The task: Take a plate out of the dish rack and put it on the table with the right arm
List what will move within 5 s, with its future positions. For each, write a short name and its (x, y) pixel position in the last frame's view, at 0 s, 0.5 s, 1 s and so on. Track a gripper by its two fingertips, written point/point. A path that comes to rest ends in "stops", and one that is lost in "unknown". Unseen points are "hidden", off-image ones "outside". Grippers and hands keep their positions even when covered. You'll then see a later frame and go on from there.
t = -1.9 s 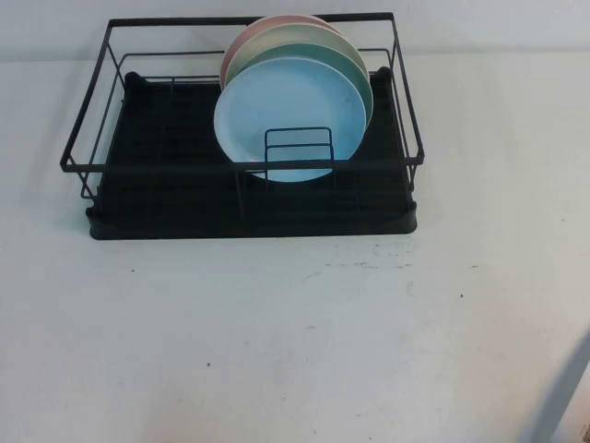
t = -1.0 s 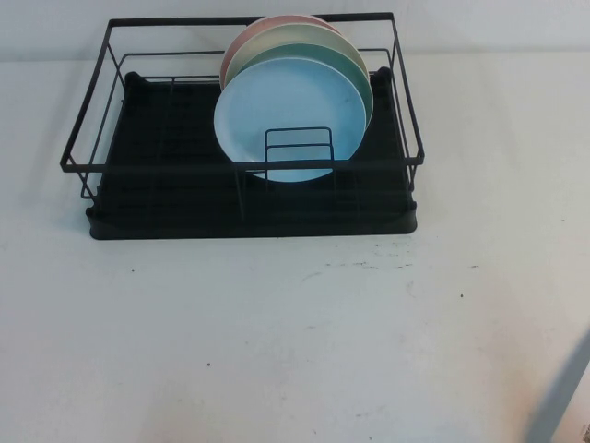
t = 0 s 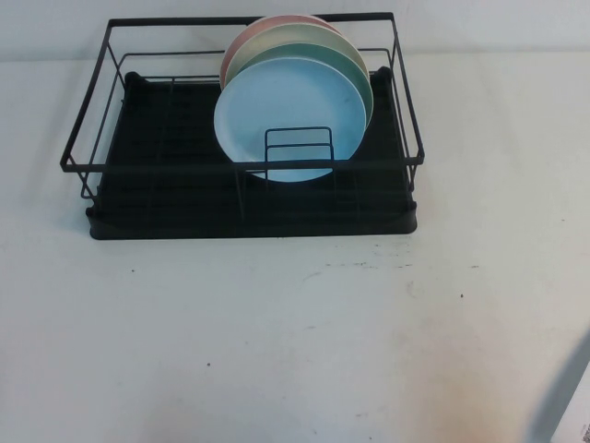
light blue plate: (289, 120) (289, 120) (289, 120) (289, 120) (289, 120) (289, 120) (290, 122) (284, 113) (272, 82) (282, 90) (308, 228)
robot's right gripper: outside (559, 262)/(559, 262) (368, 148)/(371, 145) (328, 107)/(338, 76) (314, 86)/(323, 55) (316, 86)/(324, 56) (316, 101)/(324, 73) (317, 96)/(319, 88) (304, 41)/(307, 32) outside (370, 228)/(379, 226)

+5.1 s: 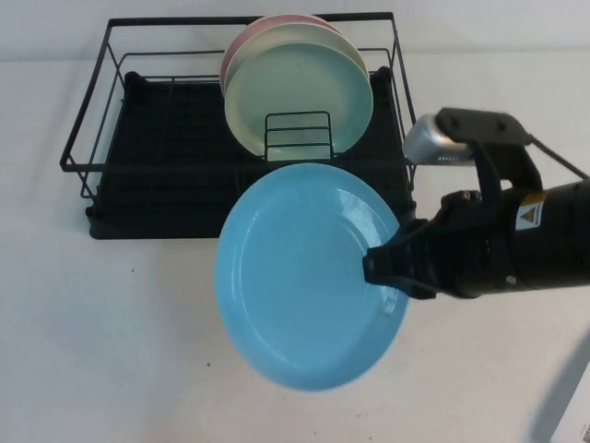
light blue plate: (312, 277) (301, 296) (300, 283) (295, 283) (297, 291) (295, 298) stops
robot's right gripper: (371, 261)/(380, 260) (350, 297)/(358, 299) (348, 292)/(356, 295) (346, 297)/(354, 300) (340, 312)/(371, 320) (353, 298)/(387, 303) (420, 287)/(421, 286) (521, 408)/(521, 408) outside outside outside

